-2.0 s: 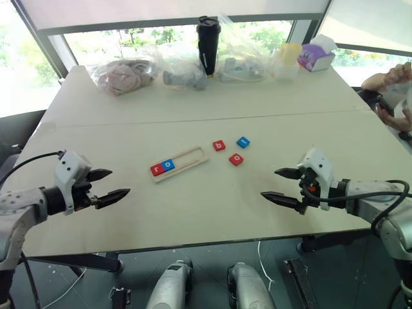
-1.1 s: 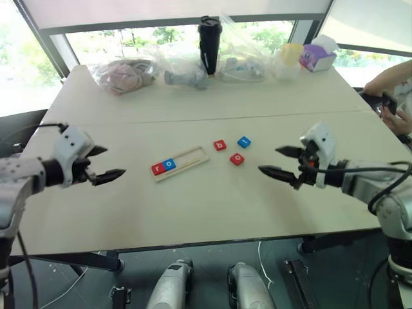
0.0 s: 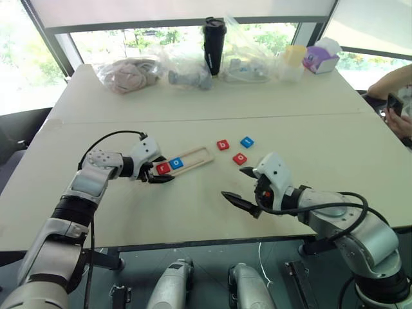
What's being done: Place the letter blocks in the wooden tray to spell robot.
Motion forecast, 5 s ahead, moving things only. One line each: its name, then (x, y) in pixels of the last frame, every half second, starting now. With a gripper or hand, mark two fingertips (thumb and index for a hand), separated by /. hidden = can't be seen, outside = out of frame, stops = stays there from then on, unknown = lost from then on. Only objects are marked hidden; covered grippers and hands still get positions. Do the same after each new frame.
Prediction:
wooden tray: (184, 163) (182, 182) (181, 187) (178, 190) stops
red letter r block: (163, 168) (157, 180) (157, 187) (154, 189) stops
blue letter o block: (176, 164) (173, 179) (173, 185) (170, 187) stops
red letter b block: (220, 145) (220, 145) (220, 145) (218, 145) (216, 144) (227, 139) (245, 147) (248, 182) stops
left gripper: (175, 177)/(166, 159) (165, 194)/(165, 170) (163, 202)/(163, 176) (159, 180)/(150, 157) (158, 157)/(139, 138) (169, 162)/(150, 142) (186, 174)/(171, 151) (198, 191)/(187, 163) (192, 191)/(182, 164) (187, 197)/(180, 167) (183, 196)/(173, 167)
right gripper: (221, 192)/(239, 169) (238, 189)/(255, 168) (233, 181)/(251, 161) (218, 161)/(236, 144) (203, 147)/(222, 136) (220, 140)/(232, 136) (238, 147)/(251, 143) (241, 181)/(255, 178) (247, 167)/(269, 154) (250, 199)/(252, 171) (250, 195)/(250, 175)
hand on the right: (391, 109)/(386, 109) (393, 110)/(388, 110) (390, 108)/(384, 108) (384, 105)/(379, 106) (382, 104)/(377, 104) (383, 105)/(378, 105) (386, 105)/(380, 106) (384, 105)/(379, 105) (388, 104)/(382, 106) (384, 104)/(379, 104) (385, 105)/(379, 105)

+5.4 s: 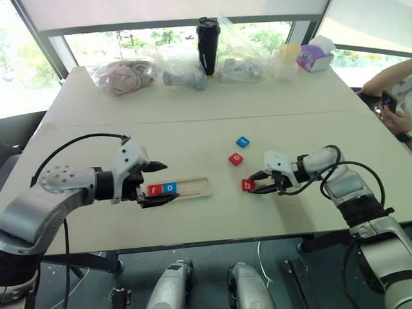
red letter b block: (248, 185) (210, 179) (182, 180) (179, 187) stops
left gripper: (180, 194)/(168, 167) (161, 200)/(148, 173) (152, 204)/(137, 178) (153, 201)/(138, 176) (155, 201)/(141, 176) (156, 201)/(142, 175) (156, 200)/(142, 174) (154, 199)/(141, 173) (153, 203)/(140, 176) (154, 203)/(140, 177) (173, 190)/(160, 162)
right gripper: (249, 191)/(248, 178) (211, 185)/(211, 172) (183, 187)/(182, 174) (181, 194)/(181, 179) (179, 194)/(179, 180) (178, 186)/(180, 169) (177, 171)/(182, 149) (179, 169)/(185, 144) (176, 178)/(181, 153) (176, 177)/(182, 152) (218, 149)/(235, 135)

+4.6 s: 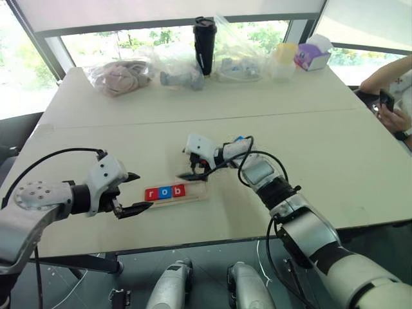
red letter o block: hidden (236, 159) (236, 159) (247, 156) (249, 173) (253, 182) (255, 186) (256, 189) (256, 187) (228, 162) (198, 180)
left gripper: (154, 203)/(140, 177) (178, 187)/(165, 158) (193, 183)/(181, 157) (195, 184)/(182, 160) (192, 187)/(181, 161) (189, 191)/(179, 164) (184, 194)/(177, 166) (180, 197)/(174, 168) (179, 197)/(172, 169) (167, 198)/(160, 168) (162, 206)/(152, 177)
right gripper: (176, 176)/(182, 151) (229, 143)/(248, 131) (225, 167)/(243, 153) (242, 161)/(252, 152) (243, 177)/(255, 169) (248, 187)/(258, 175) (253, 194)/(257, 175) (257, 201)/(256, 174) (253, 194)/(251, 178) (225, 169)/(226, 155) (195, 187)/(194, 173)

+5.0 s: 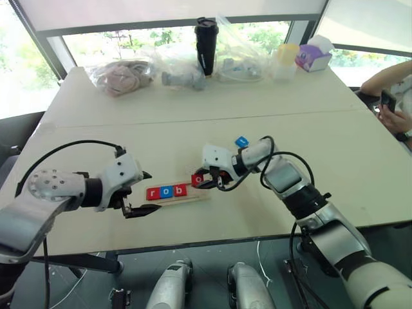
red letter o block: (198, 180) (192, 186) stops
left gripper: (162, 206)/(152, 177) (163, 207)/(153, 179) (165, 206)/(154, 178) (167, 201)/(156, 173) (167, 201)/(156, 173) (169, 201)/(159, 173) (170, 200)/(159, 172) (176, 198)/(164, 170) (181, 175)/(167, 148) (171, 176)/(156, 149) (179, 182)/(165, 155)
right gripper: (195, 187)/(194, 173) (190, 193)/(189, 178) (189, 194)/(189, 178) (188, 198)/(187, 171) (196, 180)/(200, 152) (200, 184)/(203, 158) (198, 189)/(200, 162) (215, 158)/(223, 134) (231, 141)/(248, 127) (234, 144)/(244, 136) (239, 146)/(249, 140)

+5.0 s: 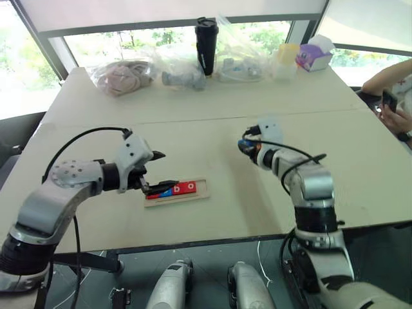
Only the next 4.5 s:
blue letter t block: (245, 144) (243, 178) (239, 182) (241, 183) (241, 184) (227, 181) (206, 178) (204, 181) (202, 184) (202, 185)
left gripper: (179, 182)/(165, 155) (183, 189)/(175, 161) (179, 193)/(172, 165) (181, 193)/(174, 163) (182, 194)/(175, 163) (180, 198)/(174, 168) (178, 204)/(171, 174) (180, 203)/(171, 173) stops
right gripper: (239, 146)/(249, 140) (237, 180)/(250, 175) (248, 155)/(269, 142) (247, 189)/(254, 165) (241, 190)/(246, 175) (226, 188)/(229, 175) (206, 186)/(207, 172) (205, 190)/(204, 174) (204, 194)/(201, 176) (201, 199)/(198, 173)

